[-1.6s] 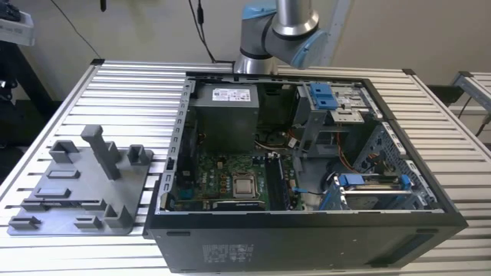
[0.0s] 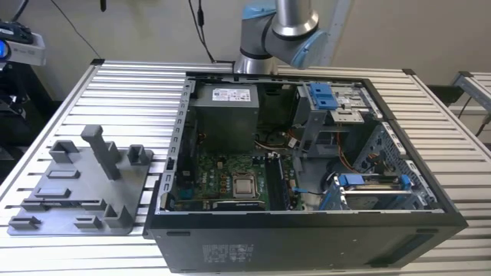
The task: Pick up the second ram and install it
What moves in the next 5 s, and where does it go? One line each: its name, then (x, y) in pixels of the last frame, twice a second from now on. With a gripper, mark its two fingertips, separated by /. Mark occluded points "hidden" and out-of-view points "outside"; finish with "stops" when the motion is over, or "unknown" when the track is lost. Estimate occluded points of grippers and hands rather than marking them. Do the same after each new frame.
gripper: (26, 134)/(11, 157) (29, 137)/(15, 161) (31, 140)/(17, 163) (33, 142)/(19, 165) (35, 144)/(22, 167) (39, 147)/(26, 170) (41, 146)/(29, 169) (40, 147)/(28, 170) (42, 150)/(30, 173) (44, 153)/(32, 176) (44, 154)/(32, 177)

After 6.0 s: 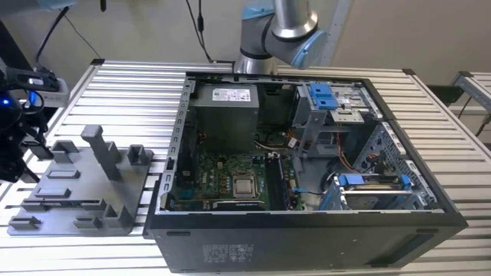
gripper: (46, 159)/(35, 181) (47, 161)/(36, 184) (47, 162)/(36, 185) (49, 164)/(38, 186) (51, 167)/(41, 189) (54, 170)/(44, 192) (56, 173)/(46, 194) (58, 175)/(48, 197) (59, 178)/(49, 199) (60, 180)/(50, 202) (61, 183)/(52, 204)

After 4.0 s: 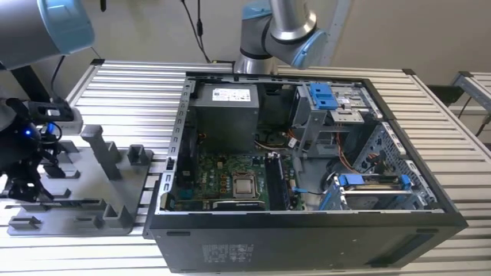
gripper: (59, 178)/(49, 199) (60, 180)/(50, 202) (61, 183)/(52, 204) (61, 184)/(52, 206) (61, 187)/(53, 209) (63, 189)/(54, 211) (64, 191)/(55, 212) (65, 192)/(56, 214) stops

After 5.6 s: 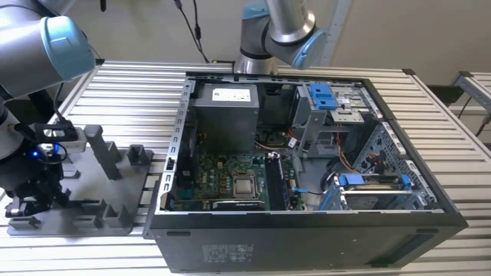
RAM stick: (63, 204) (62, 204) (62, 204) (62, 204) (61, 203) (60, 201) (59, 200) (58, 199) (56, 198) stops
gripper: (64, 201)/(61, 208) (63, 203)/(62, 206) (63, 204)/(62, 206) (63, 204)/(62, 206) (63, 204)/(62, 206) (63, 203)/(62, 205) (60, 201)/(59, 203) (58, 199)/(57, 201) stops

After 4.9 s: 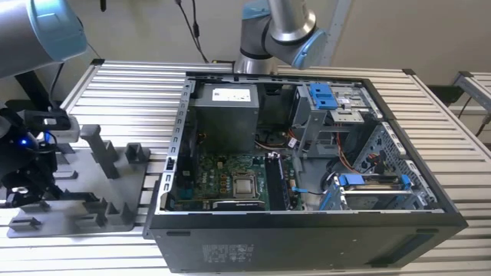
RAM stick: (54, 197) (52, 195) (50, 193) (48, 191) (47, 190) (46, 188) (44, 187) (43, 185) (42, 183) (41, 182) (38, 179)
gripper: (56, 196)/(55, 198) (55, 194)/(54, 196) (53, 192)/(52, 195) (51, 191)/(50, 193) (49, 190)/(48, 192) (48, 188)/(46, 190) (46, 187)/(45, 189) (45, 185)/(44, 187) (44, 184)/(42, 186) (42, 182)/(40, 184) (39, 179)/(38, 181)

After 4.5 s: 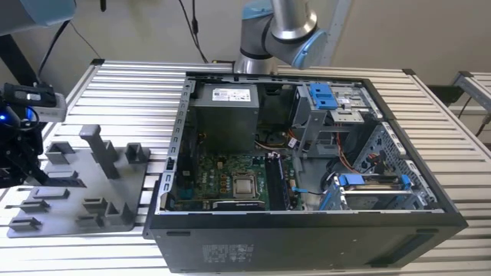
RAM stick: (41, 182) (38, 179) (36, 176) (34, 173) (30, 170) (27, 166) (24, 163) (20, 158) (16, 154) (13, 150) (10, 146)
gripper: (42, 182)/(40, 184) (39, 179)/(38, 181) (37, 176)/(35, 179) (34, 173)/(32, 175) (30, 170)/(29, 172) (27, 166)/(25, 169) (23, 163)/(22, 165) (19, 159)/(18, 161) (15, 155)/(13, 157) (10, 150)/(8, 152) (5, 145)/(4, 148)

